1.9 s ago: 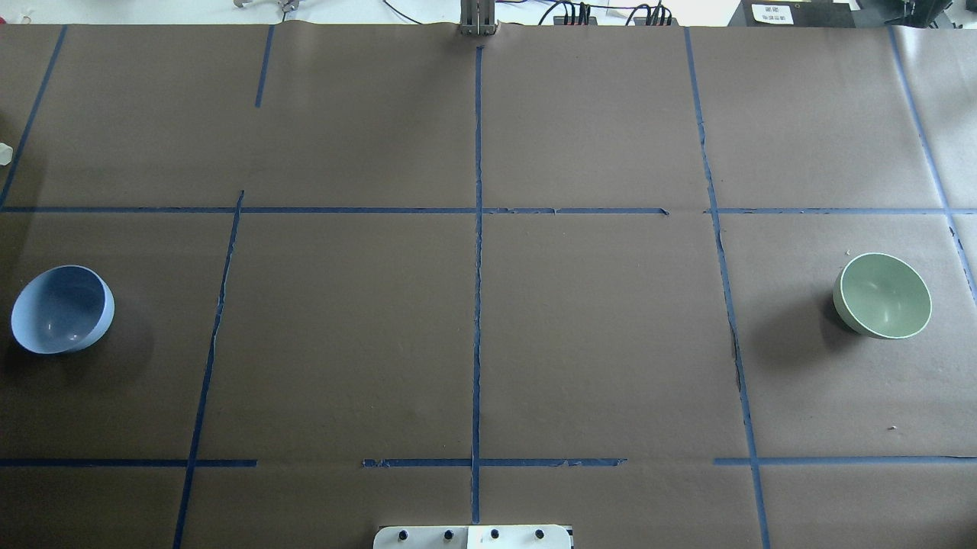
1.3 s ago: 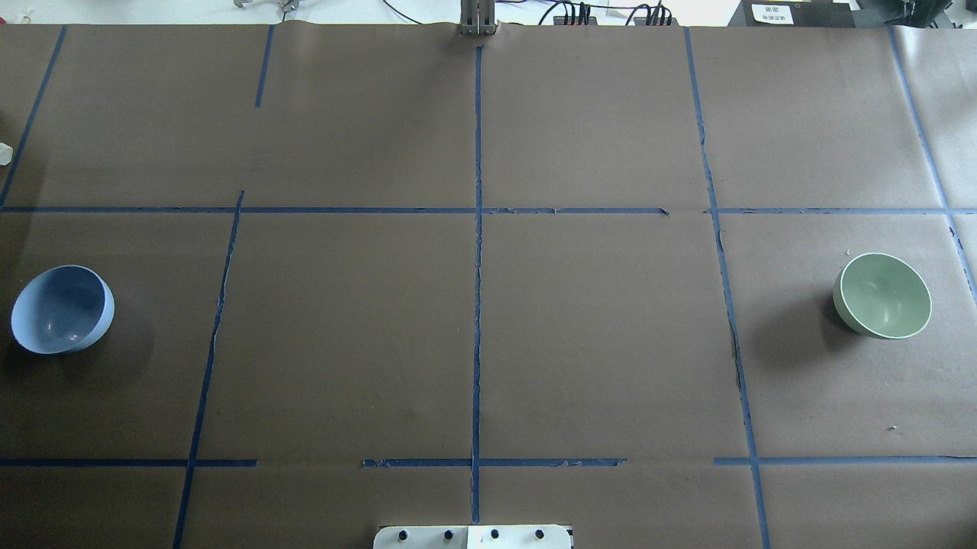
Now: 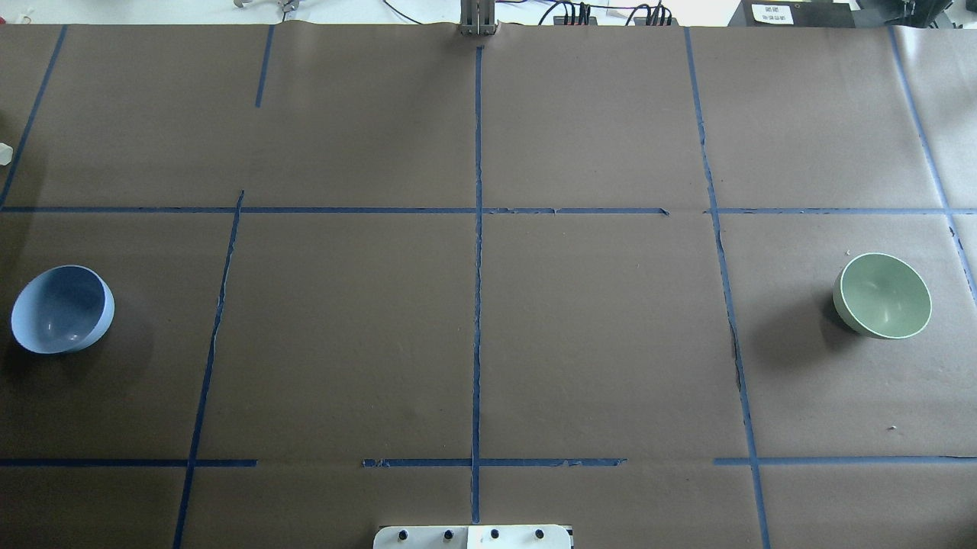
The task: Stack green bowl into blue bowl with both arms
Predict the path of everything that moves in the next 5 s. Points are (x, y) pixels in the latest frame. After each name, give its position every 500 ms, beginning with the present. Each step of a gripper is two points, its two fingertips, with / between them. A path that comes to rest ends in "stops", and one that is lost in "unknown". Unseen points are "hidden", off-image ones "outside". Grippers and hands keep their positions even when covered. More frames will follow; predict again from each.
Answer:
blue bowl: (63, 310) (63, 310) (64, 310) (93, 299) (206, 250) (331, 226) (466, 264) (476, 268) stops
robot's left gripper: outside outside/(15, 287) (11, 310)/(51, 311) (42, 314)/(45, 314) (123, 268)/(126, 267) (305, 243)/(308, 242) (431, 282)/(433, 281) (439, 289)/(443, 288) (400, 279)/(443, 268) (227, 242)/(287, 247) outside

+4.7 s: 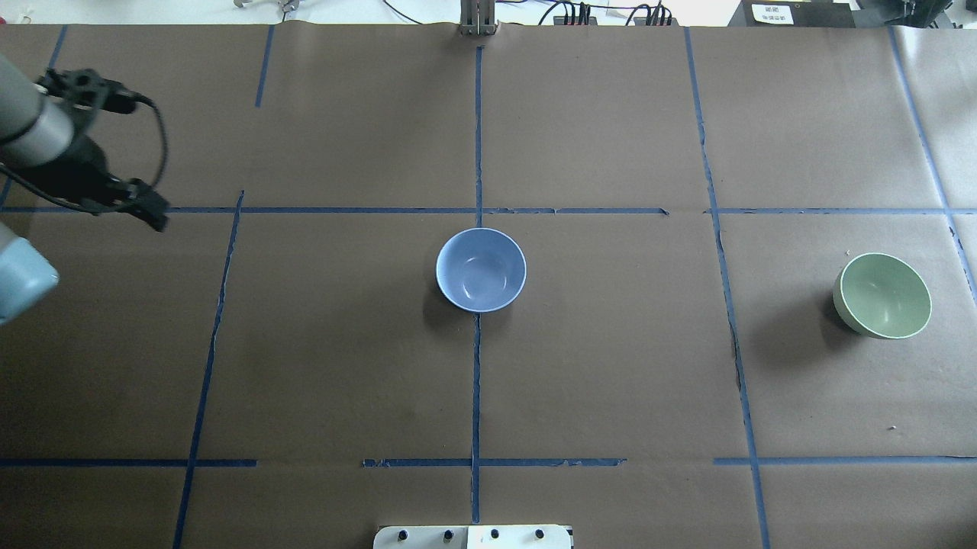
green bowl: (882, 296) (882, 296) (882, 296) (882, 296) (879, 297) (844, 286) (737, 234) (549, 222) (475, 244) (472, 261) (475, 266)
robot's left gripper: (106, 213)/(166, 227) outside outside outside outside outside outside outside outside outside outside
robot's right gripper: outside outside (957, 251)/outside (889, 281)/(936, 286) (888, 306)/(922, 309) (888, 299)/(890, 300) (771, 249)/(773, 250) (584, 244)/(587, 245) (509, 268)/(512, 270) (508, 282)/(511, 284) (507, 281)/(515, 285)

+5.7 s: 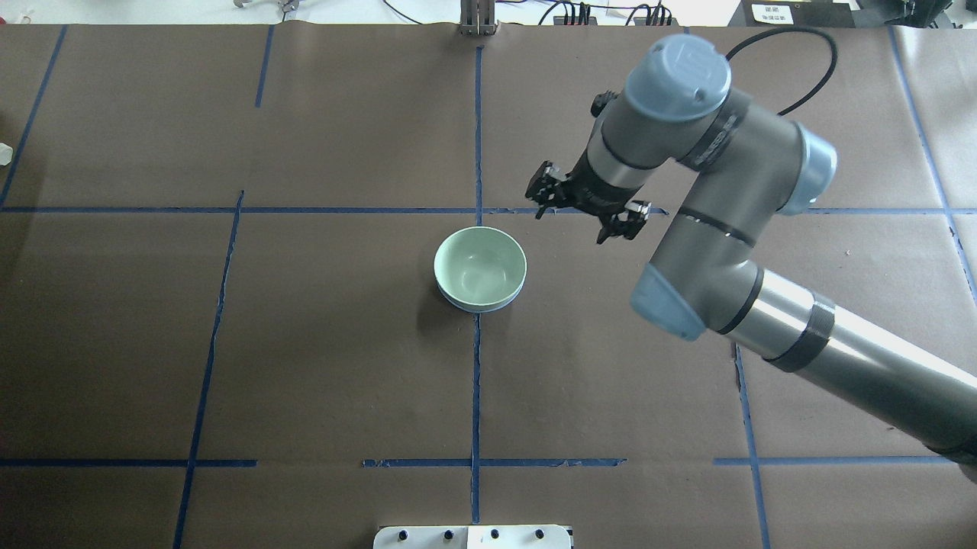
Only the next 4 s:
robot's right gripper: (539, 218)/(589, 240) (740, 167)/(801, 170) outside outside stops

